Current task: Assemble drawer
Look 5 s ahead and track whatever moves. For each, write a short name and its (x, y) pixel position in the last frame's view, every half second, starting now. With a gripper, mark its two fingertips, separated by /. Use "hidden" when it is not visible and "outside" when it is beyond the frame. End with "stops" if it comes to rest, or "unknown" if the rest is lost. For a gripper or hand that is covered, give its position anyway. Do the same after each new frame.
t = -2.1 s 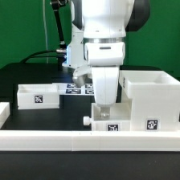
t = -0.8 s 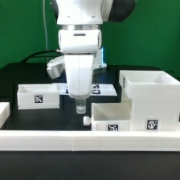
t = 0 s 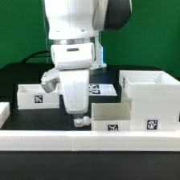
white drawer with knob: (111, 120) (116, 120) (121, 120) (127, 120) (127, 120) (129, 120) (134, 120) (140, 120) (141, 120) stops
gripper: (76, 124)/(76, 112) (88, 124)/(85, 113) (98, 127)/(95, 115) (103, 127)/(100, 115) (104, 127)/(101, 114) (103, 127)/(101, 115) (111, 129)/(106, 116) (116, 129)/(111, 116) (119, 129)/(114, 115) (93, 121)/(92, 110) (83, 101)/(85, 93)

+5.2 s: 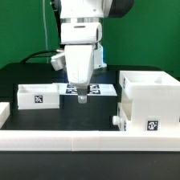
gripper: (83, 101)/(85, 93) (70, 98)/(80, 92) (63, 92)/(83, 87) (53, 89)/(79, 86) (47, 85)/(72, 82) (51, 85)/(76, 81) (42, 85)/(67, 83) (43, 88)/(67, 86) (44, 98)/(67, 96) (45, 99)/(66, 97) (55, 98)/(57, 98)

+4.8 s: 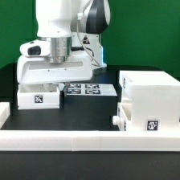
white drawer with knob: (39, 96) (51, 93) (62, 87) (68, 87) (73, 90) (81, 94) (87, 97) (93, 98) (98, 100) (99, 101) (101, 101)
gripper: (51, 98)/(61, 97) (59, 97)/(61, 97) (80, 86)/(82, 86) (79, 85)/(80, 85) (77, 87)/(78, 86) (76, 89)/(76, 88) (82, 92)/(82, 92) (83, 94)/(84, 93) (91, 95)/(91, 95) (90, 97)/(90, 97) (93, 97)/(93, 97)

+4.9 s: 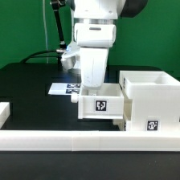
white drawer with knob: (100, 101) (105, 102) (105, 102) (107, 102) stops
gripper: (92, 97)/(92, 97) (96, 99)/(96, 98) (96, 99)/(96, 98) (99, 99)/(99, 98) (100, 99)/(100, 98) (99, 99)/(99, 98) (99, 99)/(99, 98) (98, 99)/(98, 98) (96, 100)/(96, 99) (97, 100)/(97, 99) (100, 100)/(100, 99)

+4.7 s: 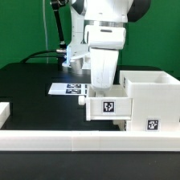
white drawer with knob: (107, 102) (107, 102) (108, 102) (108, 103) (108, 103) (108, 102) (107, 103) (107, 102) (109, 102) (110, 102) (111, 102)
gripper: (99, 100)/(99, 99) (98, 100)/(98, 99) (99, 99)/(99, 99) (99, 99)/(99, 98) (99, 99)/(99, 99) (98, 99)/(98, 99) (97, 99)/(97, 99) (98, 99)/(98, 99) (96, 100)/(96, 99) (99, 100)/(98, 99) (102, 99)/(102, 99)

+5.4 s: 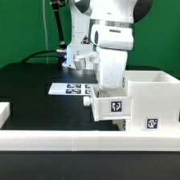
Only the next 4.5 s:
white drawer with knob: (112, 102) (112, 103) (112, 103) (112, 103) (112, 103) (112, 103) (112, 103) (112, 103) (125, 103) (137, 103)
gripper: (102, 99)/(101, 99) (104, 98)/(102, 92) (101, 85)/(98, 78) (76, 81)/(75, 73) (65, 94)/(64, 84) (63, 98)/(62, 89) (65, 99)/(65, 97) (81, 104)/(80, 101) (108, 109)/(103, 105) (112, 110)/(107, 106)

